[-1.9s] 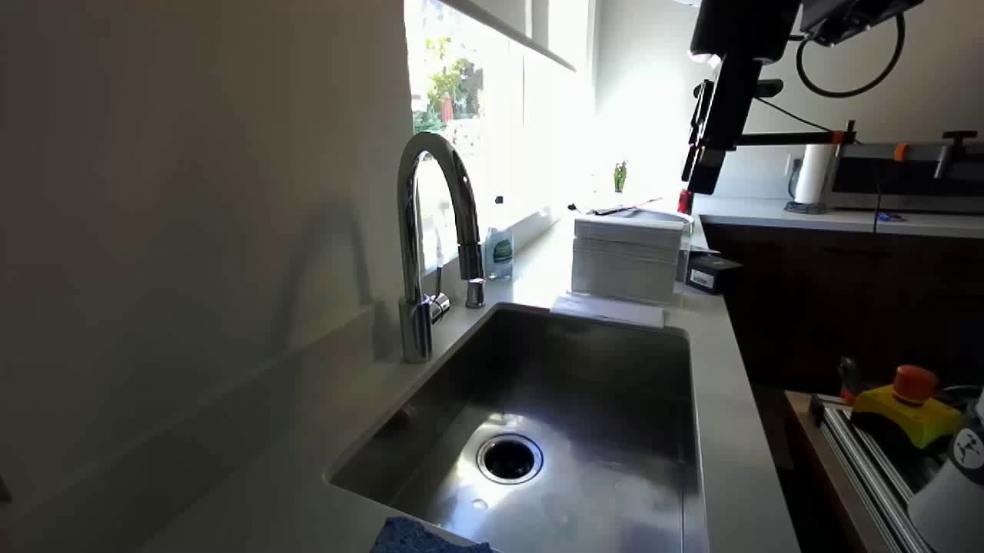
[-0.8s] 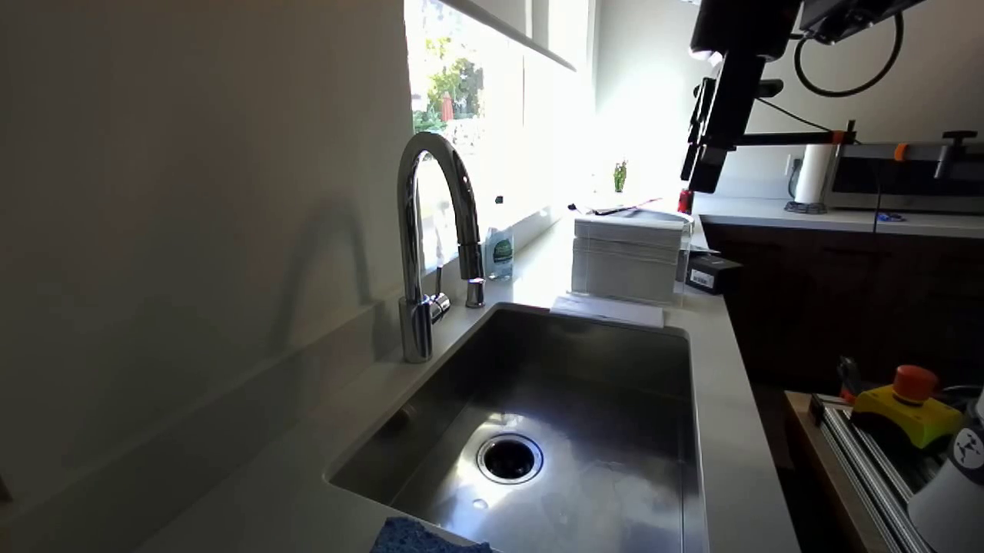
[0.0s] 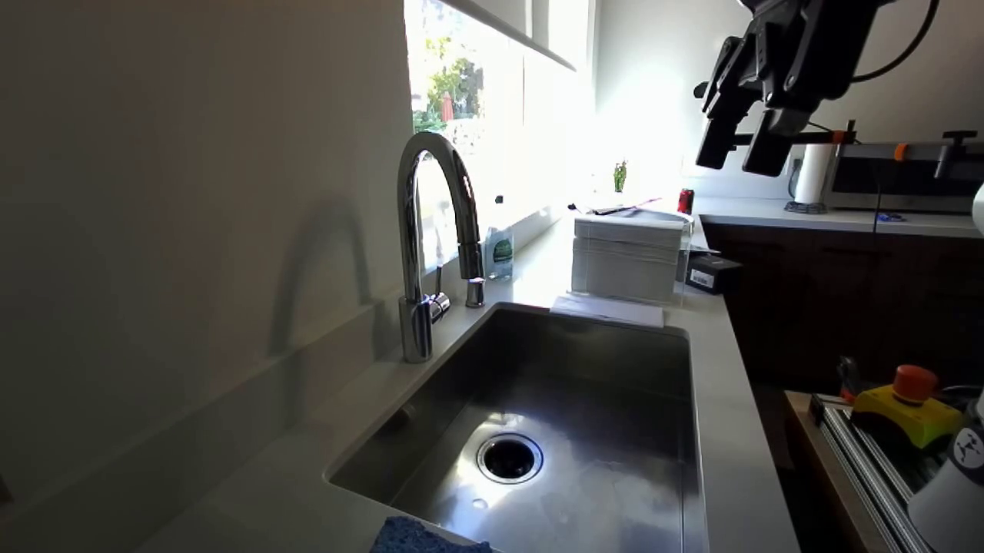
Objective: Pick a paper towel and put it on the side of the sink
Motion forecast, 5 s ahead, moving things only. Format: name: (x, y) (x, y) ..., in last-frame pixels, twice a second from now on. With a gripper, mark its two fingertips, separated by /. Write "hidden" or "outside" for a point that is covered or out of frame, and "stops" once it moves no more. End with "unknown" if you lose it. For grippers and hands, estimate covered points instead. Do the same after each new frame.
gripper: (707, 169)/(755, 177) (707, 169)/(755, 177) (690, 159)/(712, 169) (670, 142)/(658, 150) (640, 156)/(622, 165) (642, 159)/(619, 170) (630, 179)/(611, 193) (615, 186)/(604, 199) (619, 186)/(609, 201) (632, 192)/(623, 210) (632, 199)/(623, 217)

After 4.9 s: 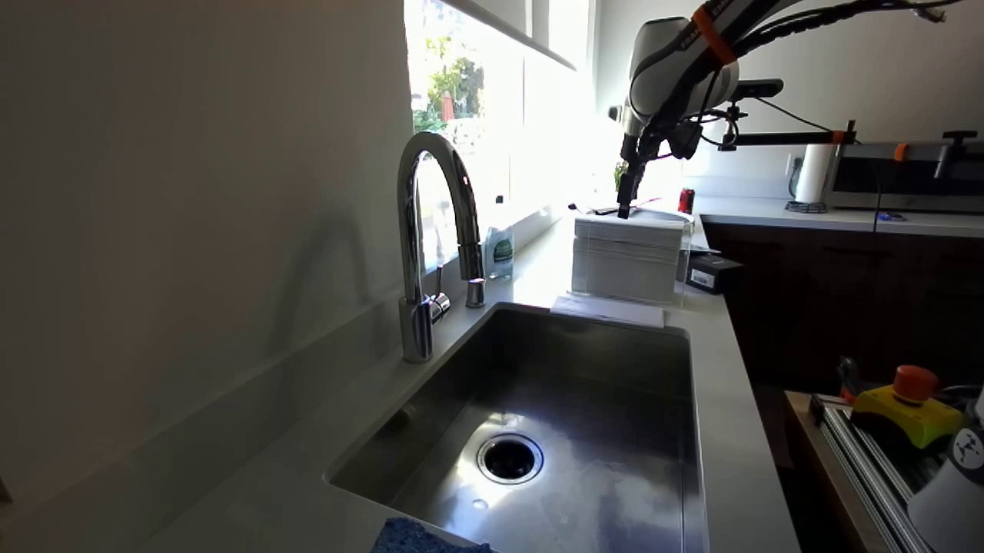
gripper: (632, 199)/(623, 216) (632, 206)/(624, 221) (632, 213)/(626, 225) (630, 213)/(625, 223) (628, 218)/(624, 225) (625, 221)/(624, 223) (624, 219)/(623, 222) (622, 218)/(622, 218) (618, 211)/(618, 211) (613, 205)/(613, 205) (611, 198)/(611, 199)

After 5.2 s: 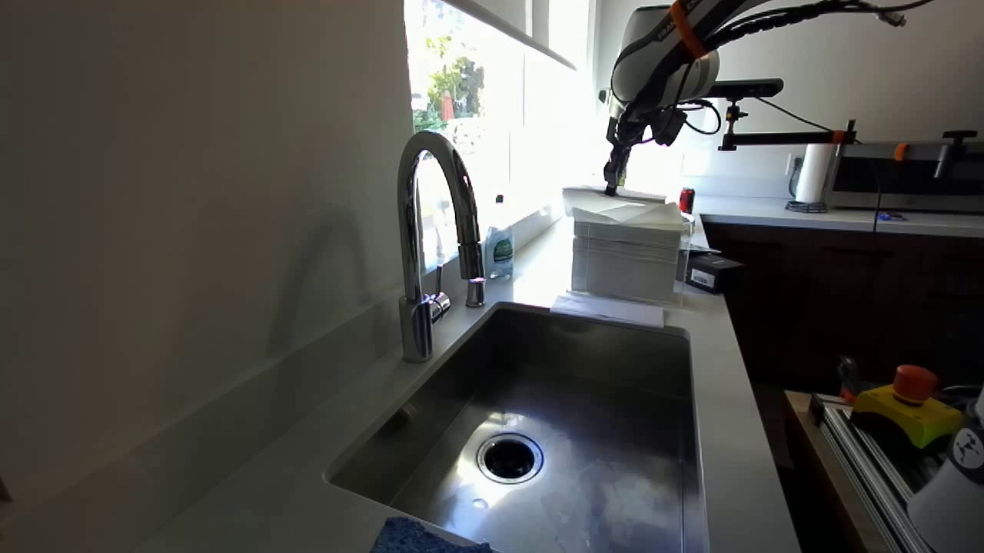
white paper towel: (620, 206) (618, 201) (617, 198) (615, 193) (614, 188) (610, 177) (590, 164) (583, 161) (586, 177) (596, 192) (610, 217)
gripper: (610, 193)/(610, 194) (608, 185)/(607, 185) (607, 177)/(607, 177) (607, 165)/(607, 166) (605, 158)/(604, 159) (600, 147)/(600, 147) (593, 126)/(593, 127) (586, 122)/(586, 122) (592, 133)/(591, 134) (600, 147)/(599, 148) (609, 164)/(609, 165)

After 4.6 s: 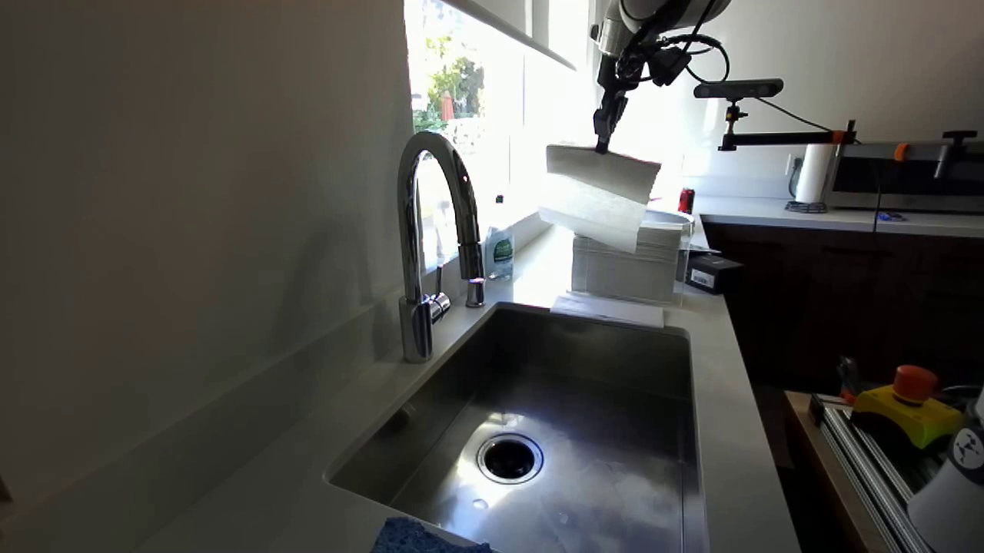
white paper towel: (598, 195) (613, 222) (627, 249) (632, 268) (620, 280) (619, 285) (619, 290) (620, 295) (620, 298) stops
gripper: (602, 150)/(601, 151) (611, 168)/(611, 169) (626, 193)/(626, 194) (633, 218)/(633, 218) (618, 237)/(618, 238) (616, 249)/(616, 250) (617, 261)/(617, 262) (618, 270)/(618, 271) (619, 277)/(619, 278) (620, 275)/(618, 285) (624, 268)/(616, 292)

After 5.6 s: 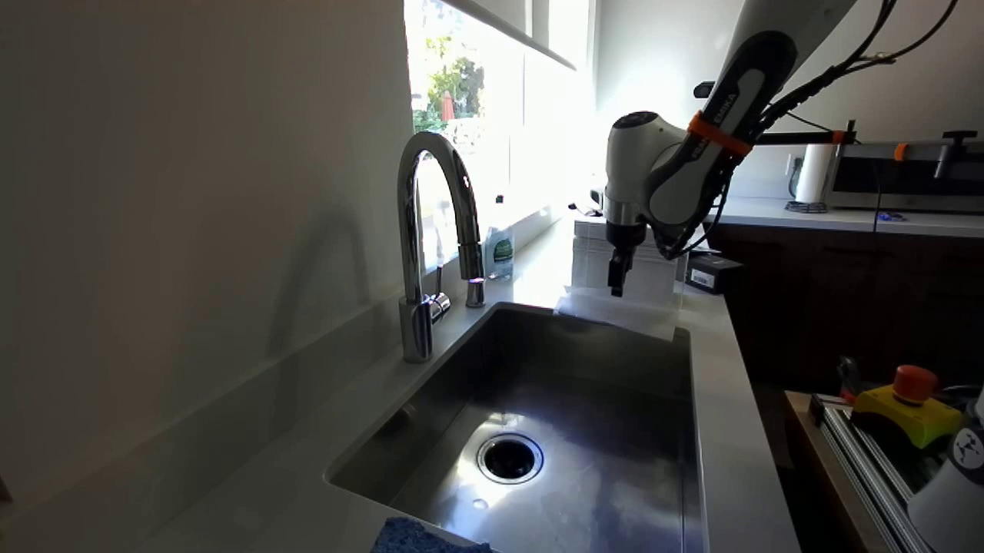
white paper towel: (618, 312) (620, 306) (619, 298) (617, 287) (615, 275) (615, 278) (617, 294) (618, 303) stops
gripper: (624, 268)/(616, 294) (622, 276)/(616, 291) (622, 280)/(621, 281) (616, 262)/(615, 262) (604, 240)/(604, 240) (607, 246)/(607, 246) (616, 257)/(610, 270) (618, 258)/(603, 278) (623, 269)/(607, 288) (627, 287)/(619, 297) (632, 303)/(632, 303)

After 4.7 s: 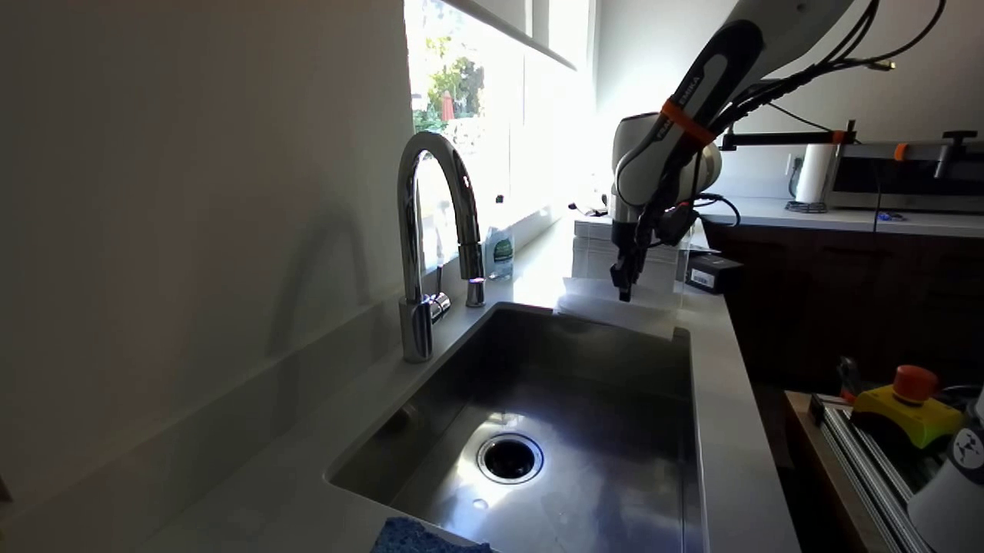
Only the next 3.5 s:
gripper: (628, 293)/(623, 299) (635, 305)/(635, 305) (641, 302)/(641, 303) (635, 297)/(635, 298) (629, 288)/(625, 294) (616, 268)/(604, 285) (606, 258)/(589, 274) (608, 236)/(590, 248)

